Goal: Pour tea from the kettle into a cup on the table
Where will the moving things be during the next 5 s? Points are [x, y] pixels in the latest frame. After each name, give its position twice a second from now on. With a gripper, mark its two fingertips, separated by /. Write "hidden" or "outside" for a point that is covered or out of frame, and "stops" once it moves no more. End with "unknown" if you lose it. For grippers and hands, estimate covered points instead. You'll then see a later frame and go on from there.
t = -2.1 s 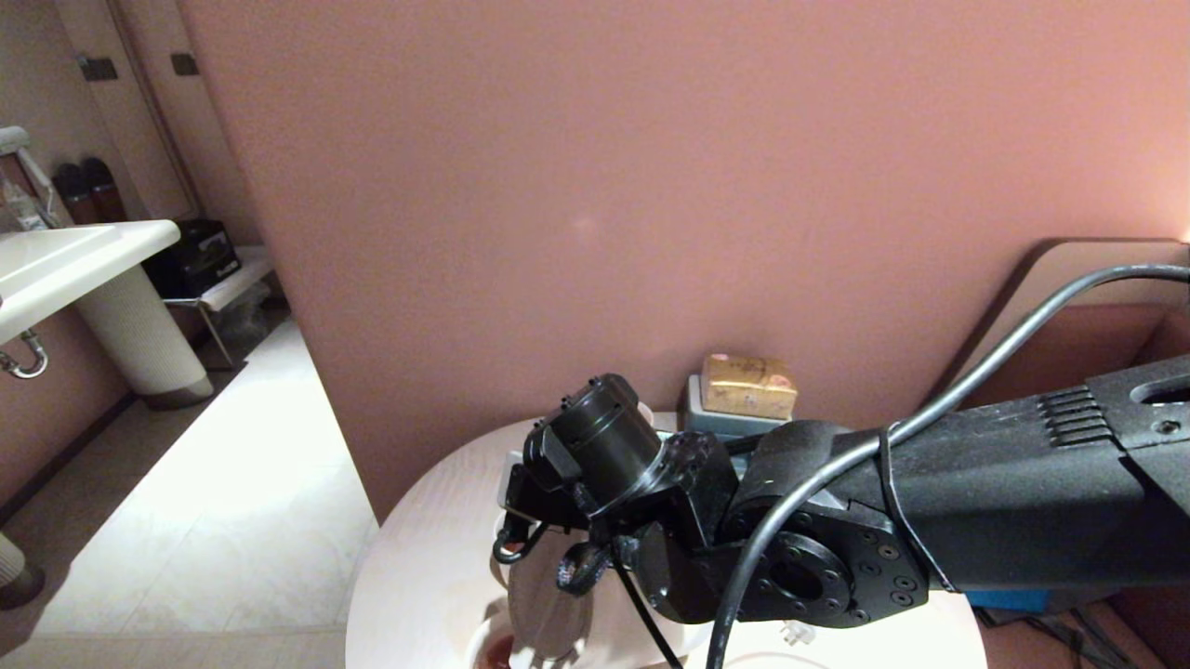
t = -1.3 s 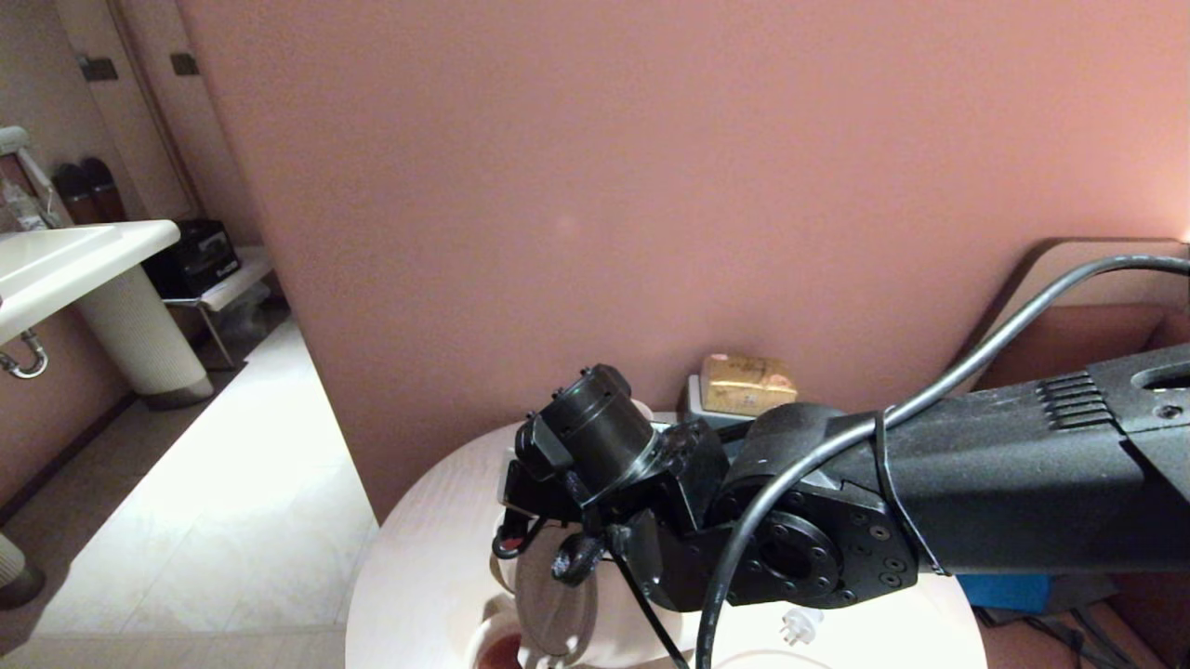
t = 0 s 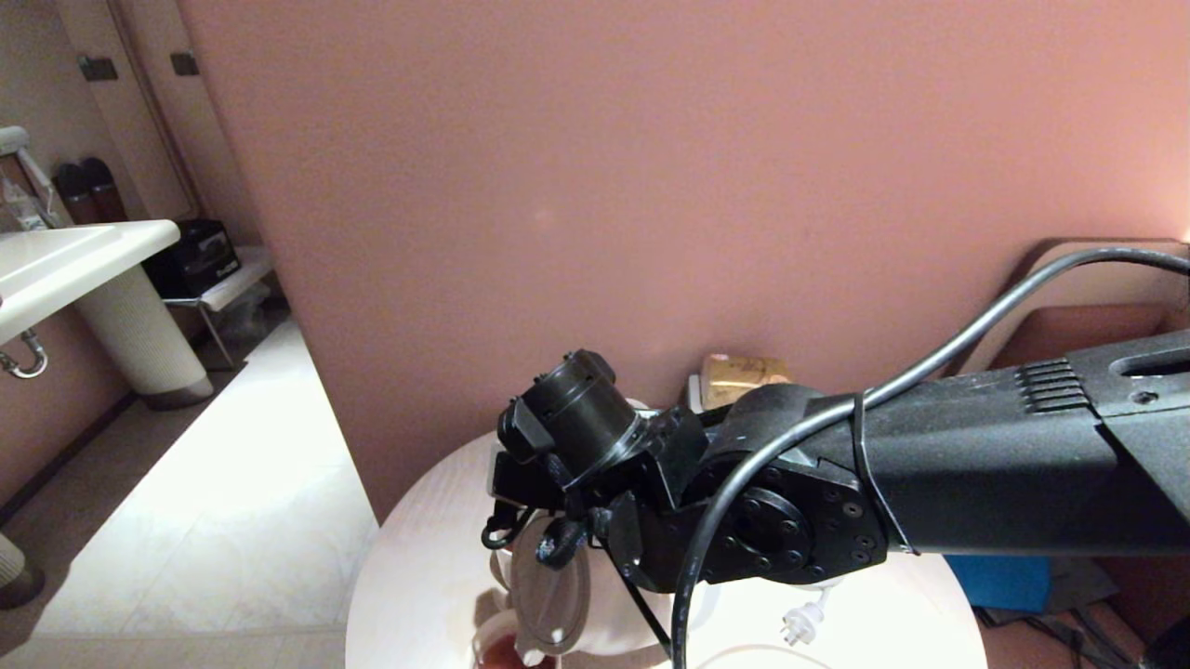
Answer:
white electric kettle: [619, 580] [619, 578] [619, 576] [618, 574] [617, 572] [615, 573] [616, 581] [618, 599] [633, 598] [683, 548] [733, 520]
robot's right gripper: [618, 459]/[620, 444] [617, 459]/[619, 444] [616, 459]/[618, 445] [617, 456]/[619, 442] [616, 457]/[618, 443] [614, 457]/[616, 443] [615, 458]/[617, 444] [627, 471]/[632, 457] [686, 502]/[694, 490] [757, 465]/[770, 458] [829, 451]/[843, 450]

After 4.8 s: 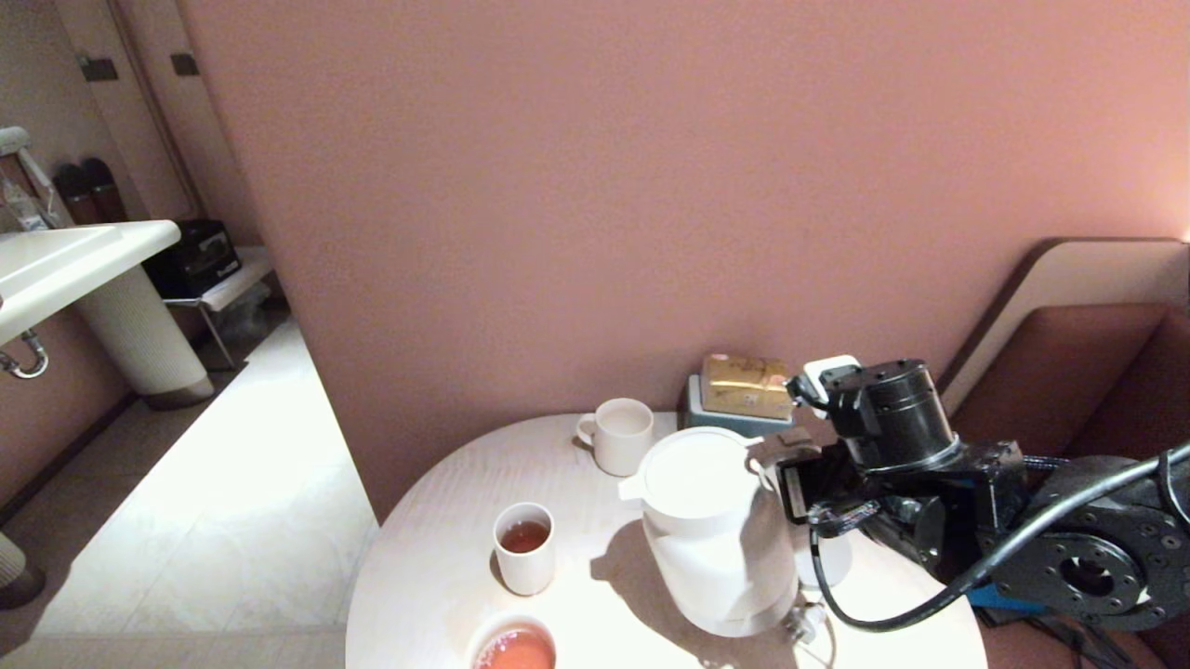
white electric kettle: [720, 528] [754, 508] [788, 489] [820, 471] [818, 486] [817, 500] stops
robot's right gripper: [802, 456]/[815, 453] [869, 424]/[882, 426] [905, 418]/[917, 421] [909, 440]/[920, 442] [897, 462]/[909, 464] [901, 494]/[912, 496] [901, 505]/[914, 507] [878, 503]/[935, 511] [868, 517]/[944, 524] [861, 545]/[932, 546] [868, 547]/[937, 547]

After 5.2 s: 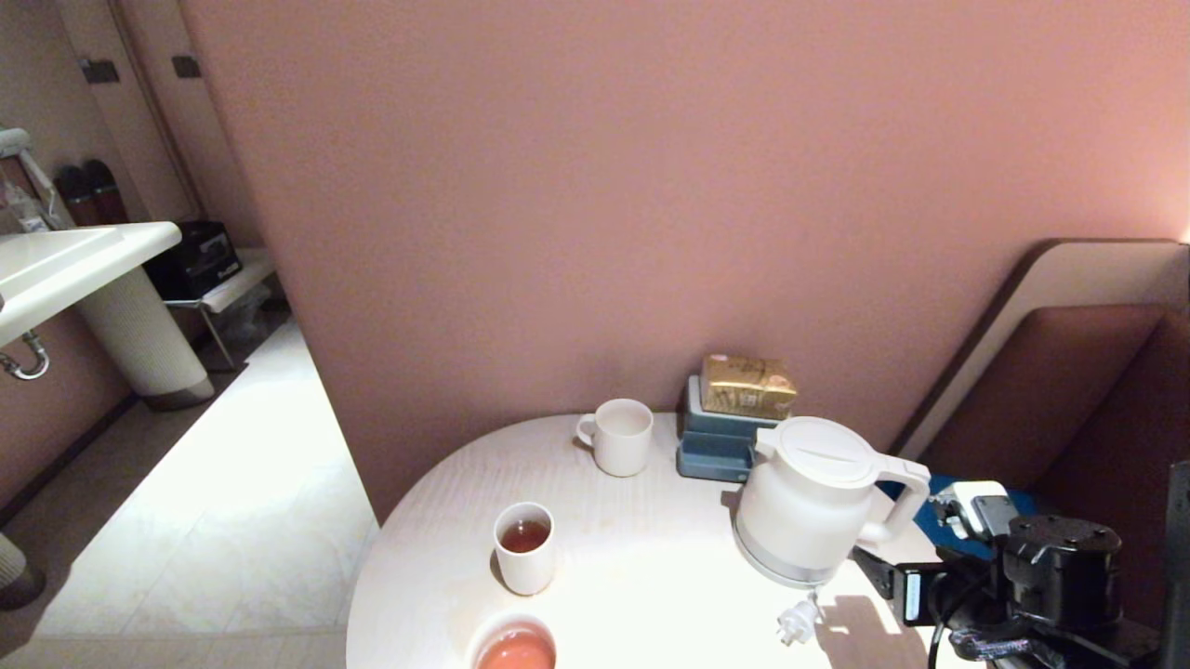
robot's right gripper: [863, 547]/[940, 544] [868, 515]/[959, 511] [889, 505]/[944, 502] [931, 498]/[934, 498] [991, 516]/[994, 516] [1127, 561]/[1131, 561] outside outside outside outside outside

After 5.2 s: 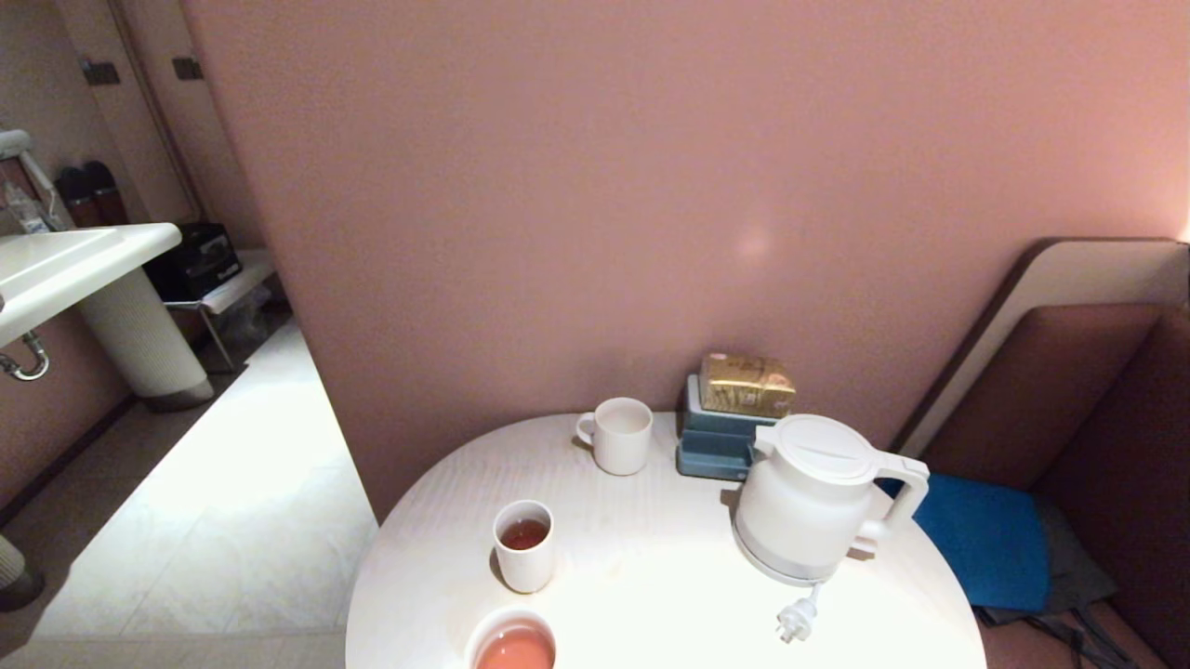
white electric kettle: [813, 498] [821, 475] [824, 467] stops

